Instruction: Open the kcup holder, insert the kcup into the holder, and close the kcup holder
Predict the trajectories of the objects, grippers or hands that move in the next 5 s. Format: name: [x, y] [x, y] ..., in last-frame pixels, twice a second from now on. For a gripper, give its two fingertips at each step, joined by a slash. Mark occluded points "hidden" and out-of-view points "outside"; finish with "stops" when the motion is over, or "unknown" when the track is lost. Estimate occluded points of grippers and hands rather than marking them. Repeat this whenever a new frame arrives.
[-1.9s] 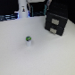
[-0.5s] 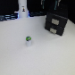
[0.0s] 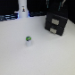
black k-cup holder drawer with beige handle: [56, 20] [56, 20] [56, 20] [56, 20] [56, 20] [56, 20] [56, 21] [56, 21] [56, 23] [55, 24] [55, 25]
robot gripper: [48, 8]/[59, 11] [50, 12]/[60, 15] [51, 16]/[61, 20] [51, 20]/[60, 24] [50, 22]/[59, 25] [51, 23]/[58, 26] [51, 24]/[58, 26] [50, 26]/[58, 28] [50, 28]/[58, 31] [49, 30]/[57, 33] [48, 32]/[57, 36]

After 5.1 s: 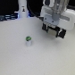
black k-cup holder drawer with beige handle: [55, 26] [54, 27] stops
robot gripper: [47, 33]/[56, 37] [46, 35]/[56, 40] [46, 35]/[56, 41] [44, 33]/[55, 41] [40, 31]/[49, 41] [37, 29]/[43, 41] [33, 30]/[37, 42] [30, 32]/[32, 44] [29, 36]/[30, 48] [29, 38]/[30, 49] [29, 38]/[30, 49]

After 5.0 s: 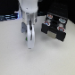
white k-cup with green lid: [29, 41] [30, 40] [31, 38] [33, 35] [39, 26] [45, 17] [50, 15] [53, 15] [54, 16] [55, 18] [55, 18]
robot gripper: [29, 38]/[30, 49] [30, 37]/[31, 45] [31, 35]/[32, 42] [33, 32]/[35, 37] [39, 21]/[42, 26] [44, 12]/[49, 16] [49, 10]/[54, 14] [52, 10]/[57, 14] [53, 12]/[58, 15] [53, 13]/[58, 17] [54, 14]/[59, 17]

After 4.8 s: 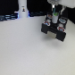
white k-cup with green lid: [55, 18] [55, 19] [55, 20] [54, 22] [54, 23] [54, 24] [54, 24] [54, 24] [54, 24] [54, 24] hidden
robot gripper: [54, 13]/[59, 17] [53, 15]/[59, 18] [53, 16]/[59, 19] [53, 17]/[59, 21] [53, 19]/[59, 22] [51, 19]/[61, 23] [50, 20]/[61, 23] [48, 20]/[60, 23] [46, 21]/[59, 24] [44, 27]/[57, 33] [43, 34]/[56, 39]

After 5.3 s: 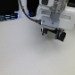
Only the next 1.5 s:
black k-cup holder drawer with beige handle: [54, 27] [55, 26] [55, 24] [55, 23]
robot gripper: [43, 35]/[56, 39] [46, 34]/[58, 36] [49, 32]/[59, 34] [51, 31]/[60, 32]

